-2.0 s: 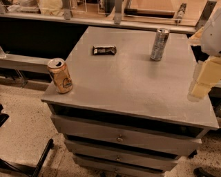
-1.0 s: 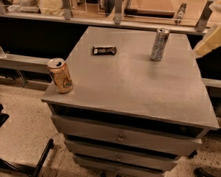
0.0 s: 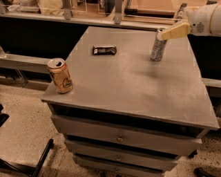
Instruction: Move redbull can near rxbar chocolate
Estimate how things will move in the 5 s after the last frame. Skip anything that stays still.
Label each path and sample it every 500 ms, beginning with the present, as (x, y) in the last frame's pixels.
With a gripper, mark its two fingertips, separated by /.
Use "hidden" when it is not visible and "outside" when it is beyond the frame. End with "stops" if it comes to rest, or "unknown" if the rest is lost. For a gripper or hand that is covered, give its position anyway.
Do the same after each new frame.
slim silver Red Bull can: (160, 45) (160, 45) (160, 45) (160, 44) (163, 43) (159, 35) (151, 30) (145, 30) (128, 31) (105, 44) (85, 58)
robot gripper: (159, 37)/(186, 10) (157, 37)/(178, 17) (156, 38)/(170, 25) (155, 37)/(165, 30) (158, 35)/(165, 29) (153, 28)/(161, 21) (145, 23)/(153, 15) (139, 23)/(146, 15) (122, 25)/(128, 13) (97, 39)/(100, 26) (75, 56)/(76, 40)

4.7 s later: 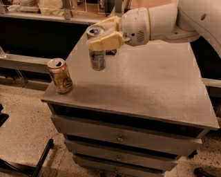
slim silver Red Bull can: (97, 48) (80, 61) (73, 66) (70, 66) (71, 64) (74, 63) (77, 64) (78, 67) (78, 68) (79, 70) (78, 71)
robot gripper: (88, 44)/(90, 30) (69, 58)/(71, 43) (61, 61)/(64, 47) (59, 61)/(63, 47) (62, 58)/(66, 45) (65, 59)/(68, 45) (68, 61)/(70, 47) (69, 64)/(71, 50) (70, 65)/(72, 52) (70, 66)/(72, 53) (69, 65)/(71, 52)

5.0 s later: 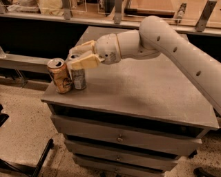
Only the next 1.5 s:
robot gripper: (69, 65)/(71, 52) (73, 75)/(77, 43) (76, 66)/(86, 29) (78, 55)/(93, 17)

